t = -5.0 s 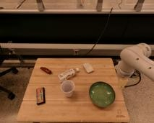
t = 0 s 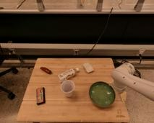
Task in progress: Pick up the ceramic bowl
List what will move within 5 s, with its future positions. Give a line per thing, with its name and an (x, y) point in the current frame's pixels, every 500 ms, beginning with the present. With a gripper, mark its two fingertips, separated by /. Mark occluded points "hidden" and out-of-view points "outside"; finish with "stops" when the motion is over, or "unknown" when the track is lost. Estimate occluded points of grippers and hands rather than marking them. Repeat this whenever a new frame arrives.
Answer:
green ceramic bowl: (102, 95) (102, 95) (103, 95) (103, 95) (103, 95) (103, 95) (104, 96) (106, 95) (106, 94) (105, 92) (104, 91)
robot's right gripper: (121, 101)/(109, 87) (121, 101)/(109, 88) (121, 102)/(108, 89) (122, 107)/(108, 93) (124, 111)/(109, 97) (119, 111)/(110, 102) (114, 107)/(113, 106) (114, 105)/(113, 104) (114, 104)/(113, 103) (115, 101)/(114, 101) (115, 98)/(113, 98)

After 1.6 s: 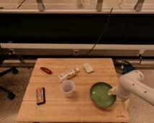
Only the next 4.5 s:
green ceramic bowl: (103, 95) (103, 95) (103, 96) (105, 95) (106, 95) (105, 93) (105, 92) (104, 91) (105, 89) (105, 88)
robot's right gripper: (123, 108)/(109, 94) (124, 112)/(109, 97) (118, 110)/(110, 102) (114, 106)/(113, 105) (114, 105)/(113, 104) (114, 103)/(113, 103) (115, 101)/(114, 100) (115, 98)/(114, 97) (115, 95)/(114, 94) (116, 91)/(115, 91)

